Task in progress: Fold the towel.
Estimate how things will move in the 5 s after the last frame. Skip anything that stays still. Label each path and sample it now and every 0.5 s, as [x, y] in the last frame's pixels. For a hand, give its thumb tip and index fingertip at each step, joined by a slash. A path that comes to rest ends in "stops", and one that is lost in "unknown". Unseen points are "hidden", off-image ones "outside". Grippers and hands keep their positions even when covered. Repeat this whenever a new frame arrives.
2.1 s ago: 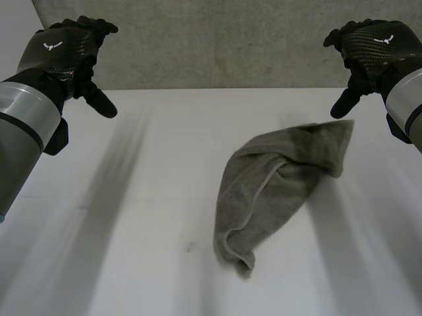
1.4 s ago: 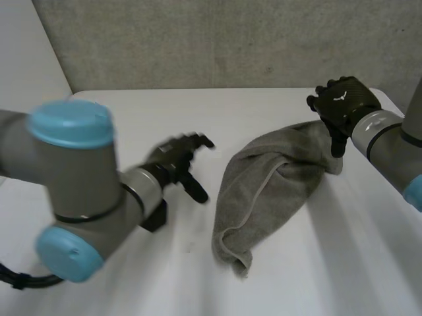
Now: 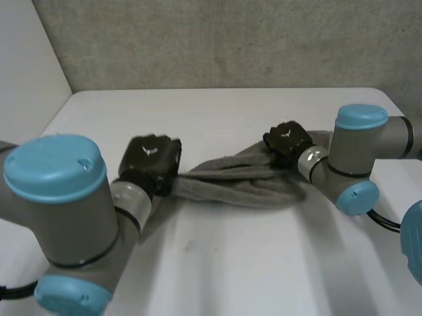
grey towel: [237, 178] [214, 59] [244, 178] [233, 200] [231, 204] [230, 204] [223, 199] [201, 180] [191, 176] [193, 176] [201, 149]
left robot hand: [170, 184]/[178, 165] [137, 43]/[141, 20] [157, 151]/[165, 134] [160, 180]/[172, 156] [150, 194]/[168, 145] [138, 201]/[149, 146] [130, 181]/[138, 156] [110, 108]/[120, 100] [110, 87]/[123, 80] [109, 97]/[120, 91] [107, 119]/[115, 112]
right robot hand: [277, 161]/[267, 145] [318, 28]/[310, 13] [300, 113]/[291, 99] [299, 174]/[280, 132] [290, 197]/[274, 162] [292, 189]/[278, 170] [295, 192]/[280, 164] [276, 202]/[262, 169] [244, 200]/[235, 169] [245, 195]/[237, 177] [273, 163]/[262, 148]

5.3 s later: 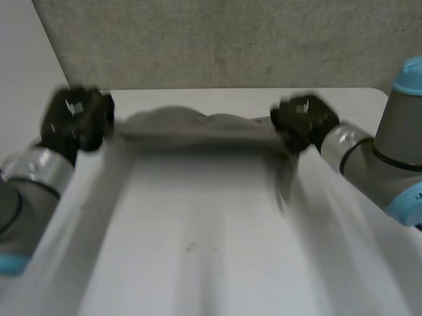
grey towel: [206, 134] [215, 153] [225, 172] [234, 192] [220, 99] [215, 142] [217, 154] [220, 167] [223, 180] [225, 189] [222, 181]
left robot hand: [105, 133]/[111, 125] [101, 147]/[108, 138] [96, 161]/[105, 150] [91, 175]/[102, 163] [92, 64]/[101, 48] [104, 154]/[111, 141] [97, 172]/[104, 158] [95, 173]/[105, 159] [94, 175]/[106, 159] [95, 174]/[110, 154] [108, 161]/[129, 126]
right robot hand: [289, 145]/[278, 130] [308, 158]/[293, 143] [327, 171]/[308, 155] [345, 184]/[323, 167] [340, 53]/[330, 36] [310, 169]/[298, 153] [333, 193]/[328, 175] [343, 184]/[333, 166] [353, 175]/[339, 157] [356, 163]/[338, 144] [329, 145]/[312, 116]

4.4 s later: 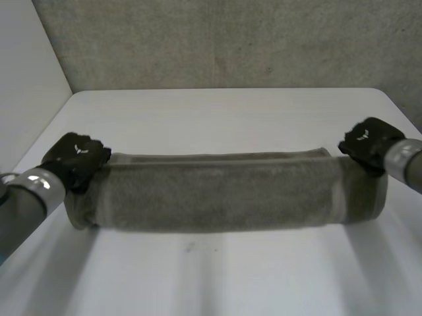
grey towel: [226, 191] [222, 183] [236, 181] [261, 183] [285, 185] [265, 184] [244, 186] [244, 188] [235, 188] [221, 188] [221, 188]
left robot hand: [92, 176]/[107, 160] [106, 163]/[125, 131] [109, 167]/[130, 125] [106, 181]/[126, 134] [103, 196]/[122, 143] [101, 191]/[121, 131] [127, 178]/[152, 116] [170, 200]/[195, 144] [164, 197]/[184, 138] [126, 164]/[141, 93] [181, 186]/[194, 127]
right robot hand: [361, 167]/[343, 149] [334, 148]/[317, 122] outside outside outside [214, 153]/[199, 138] [231, 172]/[206, 135] [287, 205]/[268, 175] [270, 216]/[257, 201] [191, 213]/[175, 198] [252, 195]/[231, 143]

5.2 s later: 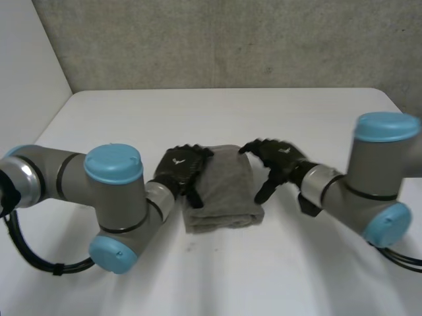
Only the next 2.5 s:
grey towel: [221, 188] [216, 190] [216, 190] [347, 229] [360, 212] [373, 194]
left robot hand: [199, 206]/[212, 153] [162, 132]/[175, 59] [93, 107]/[98, 20] [96, 104]/[100, 11] stops
right robot hand: [258, 201]/[241, 151] [274, 113]/[260, 47] [326, 95]/[320, 17] [324, 95]/[318, 16] [323, 96]/[317, 16] [321, 96]/[315, 16]
human hand: outside outside [288, 148]/[274, 150] [373, 184]/[384, 196] [364, 196]/[360, 206] [355, 207]/[336, 217]

